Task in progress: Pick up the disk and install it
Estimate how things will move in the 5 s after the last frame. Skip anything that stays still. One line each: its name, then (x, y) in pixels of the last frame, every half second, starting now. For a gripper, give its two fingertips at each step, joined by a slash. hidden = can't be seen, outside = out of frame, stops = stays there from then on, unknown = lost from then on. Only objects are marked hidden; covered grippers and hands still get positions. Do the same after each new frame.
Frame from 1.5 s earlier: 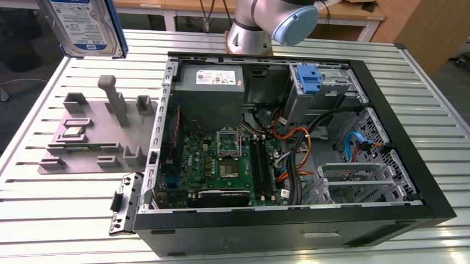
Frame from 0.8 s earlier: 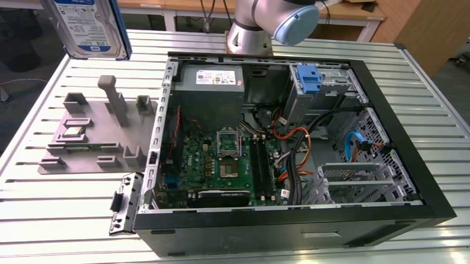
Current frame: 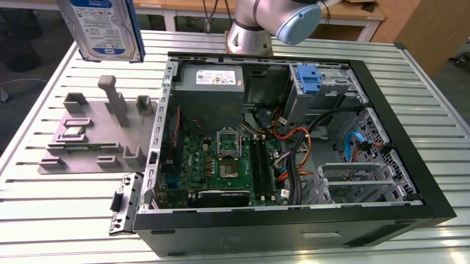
hard disk in blue caddy: (102, 26) (110, 26) (118, 27) (122, 28) (124, 28) (125, 28) (132, 28) (140, 29) (149, 29) (162, 30) (176, 30)
gripper: outside/(91, 1) outside/(101, 2) outside/(110, 3) outside/(116, 3) outside/(117, 3) outside/(118, 3) outside/(124, 4) outside/(134, 4) outside/(146, 5) outside/(161, 5) outside/(176, 6)

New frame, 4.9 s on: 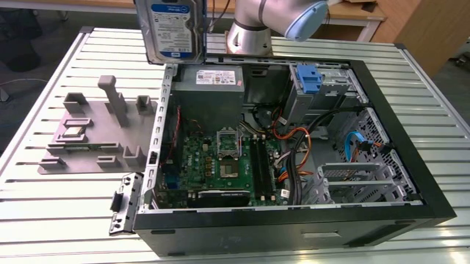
hard disk in blue caddy: (173, 30) (188, 31) (202, 32) (216, 32) (228, 33) (238, 34) (246, 34) (255, 34) (260, 35) (263, 37) (265, 40)
gripper: outside/(173, 6) outside/(188, 6) outside/(203, 7) outside/(217, 8) (229, 0)/(230, 8) (241, 1)/(242, 9) (252, 1)/(254, 9) (260, 2)/(262, 10) (264, 3)/(266, 11) (267, 5)/(269, 13) (269, 7)/(272, 16)

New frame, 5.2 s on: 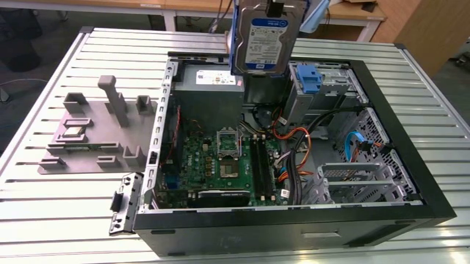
hard disk in blue caddy: (266, 41) (267, 44) (268, 47) (268, 48) (268, 48) (268, 48) (269, 50) (270, 53) (271, 56) (272, 59) (272, 60)
gripper: (270, 9)/(273, 17) (272, 12)/(275, 21) (273, 15)/(276, 24) (274, 16)/(276, 25) (274, 16)/(276, 25) (274, 17)/(276, 26) (274, 18)/(277, 27) (275, 21)/(278, 30) (276, 24)/(279, 34) (277, 28)/(280, 38) (278, 30)/(281, 40)

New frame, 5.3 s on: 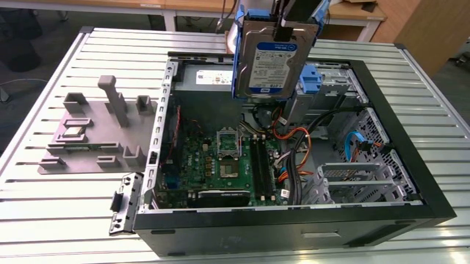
hard disk in blue caddy: (272, 62) (272, 62) (272, 62) (273, 64) (273, 65) (273, 65) (273, 66) (274, 67) (275, 70) (276, 74) (277, 78)
gripper: (278, 30)/(281, 41) (278, 31)/(281, 41) (278, 31)/(281, 41) (279, 32)/(282, 43) (279, 33)/(282, 44) (279, 34)/(282, 44) (279, 34)/(282, 44) (280, 35)/(283, 46) (281, 38)/(284, 49) (282, 42)/(285, 54) (283, 46)/(286, 58)

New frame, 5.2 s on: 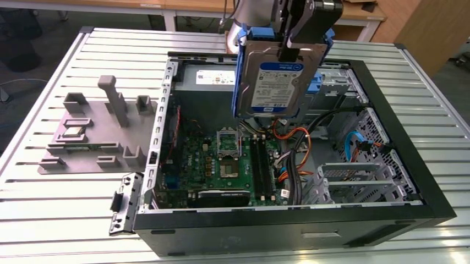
hard disk in blue caddy: (277, 80) (277, 83) (278, 86) (279, 91) (280, 96) (282, 101) (283, 106) (284, 110) (284, 111) (284, 111) (288, 111)
gripper: (283, 48)/(287, 60) (284, 52)/(288, 64) (285, 54)/(289, 67) (286, 59)/(290, 71) (288, 64)/(292, 77) (289, 69)/(293, 83) (291, 74)/(295, 88) (292, 78)/(296, 93) (292, 80)/(297, 95) stops

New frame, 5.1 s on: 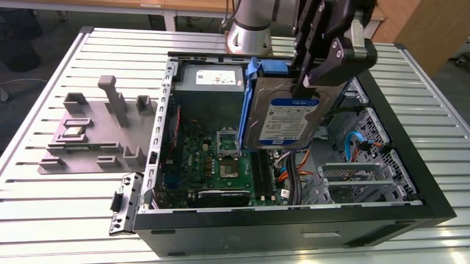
hard disk in blue caddy: (289, 111) (296, 111) (298, 111) (300, 110) (302, 111) (306, 116) (308, 118) (309, 118) (312, 118) (318, 118) (325, 118)
gripper: (297, 80)/(302, 95) (305, 80)/(310, 95) (308, 80)/(313, 95) (309, 77)/(314, 92) (311, 79)/(316, 94) (315, 82)/(320, 98) (318, 86)/(324, 101) (318, 86)/(324, 102) (321, 86)/(327, 102) (328, 86)/(334, 102) (335, 86)/(342, 101)

